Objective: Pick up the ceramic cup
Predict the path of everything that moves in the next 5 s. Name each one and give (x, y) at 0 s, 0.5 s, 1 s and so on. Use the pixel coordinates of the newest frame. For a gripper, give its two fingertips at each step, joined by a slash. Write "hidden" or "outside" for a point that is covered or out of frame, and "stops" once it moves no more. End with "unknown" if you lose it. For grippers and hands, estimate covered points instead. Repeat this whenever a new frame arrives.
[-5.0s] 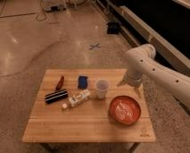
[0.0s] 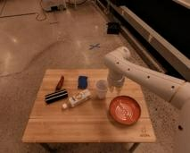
robot's right gripper: (118, 94)/(107, 90) (115, 94)/(105, 90) (110, 92)/(100, 89) (114, 96)/(98, 91) (115, 85)/(96, 79) (114, 77)/(95, 72) (114, 84)/(95, 79) (113, 92)/(95, 87) (112, 93)/(98, 89) (106, 91)/(103, 91) (106, 93)/(101, 91)

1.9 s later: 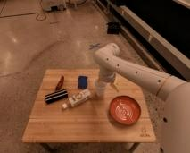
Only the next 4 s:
translucent white cup: (100, 88) (100, 87) (100, 87) (100, 87) (100, 87) (101, 90) (100, 91) (99, 90) (99, 88)
robot's right gripper: (115, 88)/(96, 82) (114, 76)/(95, 71) (114, 82)/(95, 77) (114, 90)/(95, 85) (113, 93)/(97, 89) (107, 92)/(102, 90) (105, 92)/(102, 91) (107, 91)/(100, 89) (106, 89)/(99, 87)

